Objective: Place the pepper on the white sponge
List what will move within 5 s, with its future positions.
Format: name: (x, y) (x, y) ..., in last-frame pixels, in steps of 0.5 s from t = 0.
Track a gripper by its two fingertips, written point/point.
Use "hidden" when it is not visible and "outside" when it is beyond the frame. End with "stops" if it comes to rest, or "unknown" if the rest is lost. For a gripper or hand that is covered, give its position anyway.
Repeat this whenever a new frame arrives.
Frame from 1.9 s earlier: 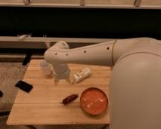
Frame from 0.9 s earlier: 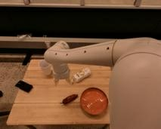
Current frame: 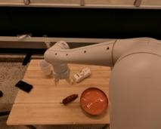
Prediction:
robot's right gripper: (56, 86)/(72, 84) (56, 86)/(72, 84) (56, 86)/(72, 84) (56, 86)/(72, 84) (56, 92)/(72, 90) (58, 95)/(73, 95) (62, 97)/(77, 98) (64, 98)/(78, 101) (63, 99)/(77, 101) (62, 99)/(76, 101) (65, 99)/(74, 101)

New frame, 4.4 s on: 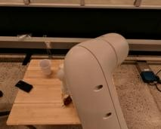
robot's right gripper: (62, 99)/(76, 101) (64, 99)/(74, 101) (68, 98)/(70, 98) (65, 89)/(66, 89) (63, 78)/(64, 78) (62, 71)/(63, 71) (62, 70)/(63, 70) (62, 70)/(63, 70) (62, 68)/(63, 68) (60, 67)/(63, 67) (56, 67)/(68, 66)

